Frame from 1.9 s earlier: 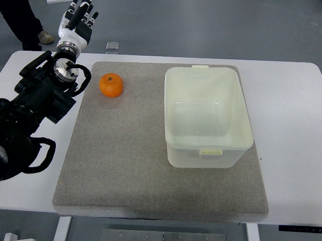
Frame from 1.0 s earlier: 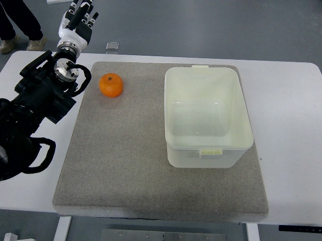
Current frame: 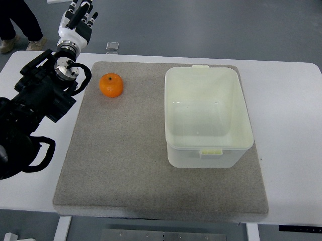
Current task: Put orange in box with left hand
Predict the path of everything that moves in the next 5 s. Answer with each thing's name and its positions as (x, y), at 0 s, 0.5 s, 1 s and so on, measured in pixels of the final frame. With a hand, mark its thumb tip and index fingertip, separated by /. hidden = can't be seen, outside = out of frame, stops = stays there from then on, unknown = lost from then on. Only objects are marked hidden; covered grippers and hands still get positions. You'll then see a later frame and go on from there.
black and white robot hand: (91, 1)/(76, 0) (100, 0)/(81, 0) (132, 20)/(114, 1) (121, 56)/(127, 24) (113, 80)/(134, 47) (106, 94)/(133, 66) (96, 93)/(121, 68) (102, 101)/(127, 76) (107, 101)/(130, 78) stops

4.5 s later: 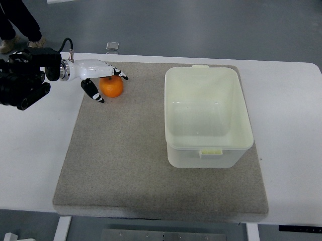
orange: (111, 85) (111, 85) (111, 85) (111, 85) (109, 84) (107, 83) (116, 68) (133, 49) (165, 38) (193, 49) (205, 63)
black and white robot hand: (104, 102)/(128, 79) (104, 102)/(128, 78) (105, 102)/(128, 77) (105, 102)/(127, 76) (105, 99)/(125, 77) (105, 96)/(122, 78) (113, 81)/(130, 63) (130, 64)/(149, 44) (160, 55)/(183, 33) (186, 67)/(214, 45) (195, 81)/(226, 60)

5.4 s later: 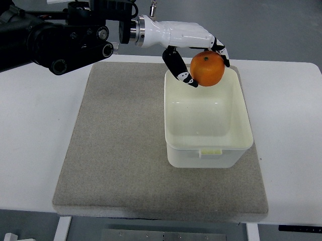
orange: (207, 69) (206, 90) (209, 104) (216, 102) (214, 102) stops
black and white robot hand: (198, 86)/(229, 66) (196, 88)/(237, 59) (194, 87)/(241, 52) (176, 74)/(213, 37) (135, 42)/(145, 6) (123, 20)/(121, 0) outside outside outside (106, 7)/(86, 0) (101, 4)/(82, 0)

